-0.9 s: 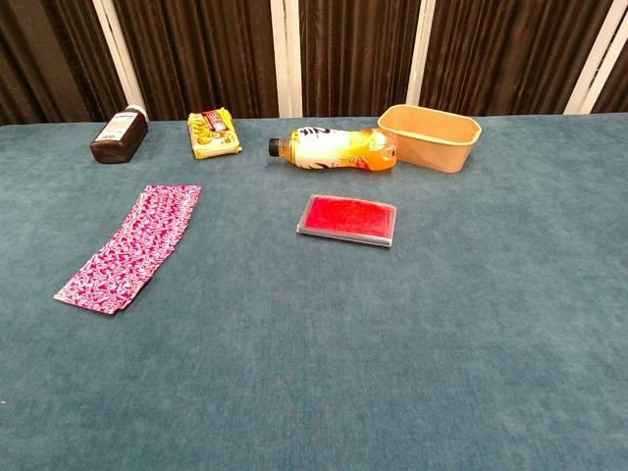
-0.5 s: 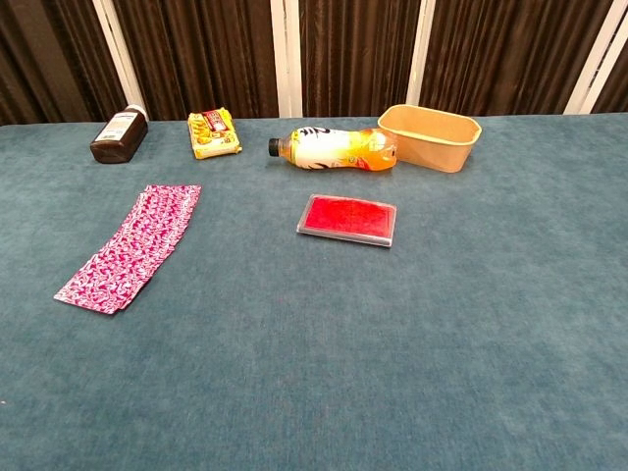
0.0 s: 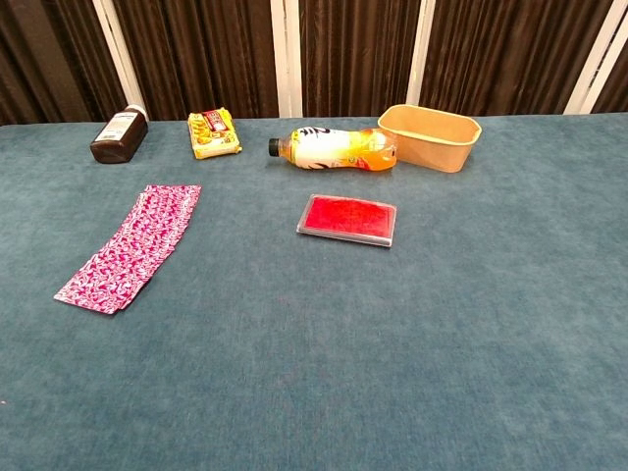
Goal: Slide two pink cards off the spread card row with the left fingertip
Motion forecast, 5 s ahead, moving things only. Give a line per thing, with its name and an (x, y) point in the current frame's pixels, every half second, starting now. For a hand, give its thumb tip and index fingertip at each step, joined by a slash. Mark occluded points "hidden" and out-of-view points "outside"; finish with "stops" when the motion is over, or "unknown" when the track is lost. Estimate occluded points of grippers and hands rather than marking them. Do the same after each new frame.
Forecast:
pink patterned playing card: (98, 288) (98, 288) (98, 288) (98, 288) (98, 288) (98, 288) (93, 297) (69, 313) (46, 335) (13, 364) (4, 371)
left robot hand: outside outside outside (0, 299)/(42, 258) (14, 303)/(80, 266) (38, 312)/(105, 279) (35, 327)/(104, 289) (6, 345)/(82, 306) (0, 367)/(59, 327) (0, 396)/(27, 354) (0, 365)/(30, 320)

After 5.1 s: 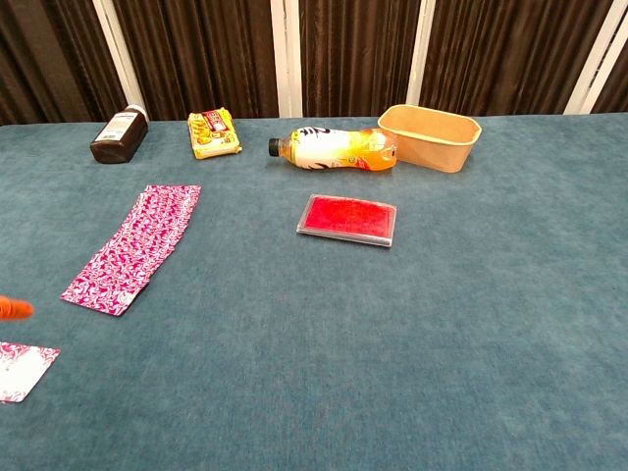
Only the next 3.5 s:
pink patterned playing card: (105, 289) (105, 289) (110, 290) (101, 293) (67, 295) (22, 301) (1, 302) (0, 301)
left robot hand: (0, 355)/(32, 310) (8, 306)/(82, 268) (67, 315)/(129, 282) (56, 320)/(121, 284) (21, 324)/(89, 285) (2, 329)/(45, 289) outside outside

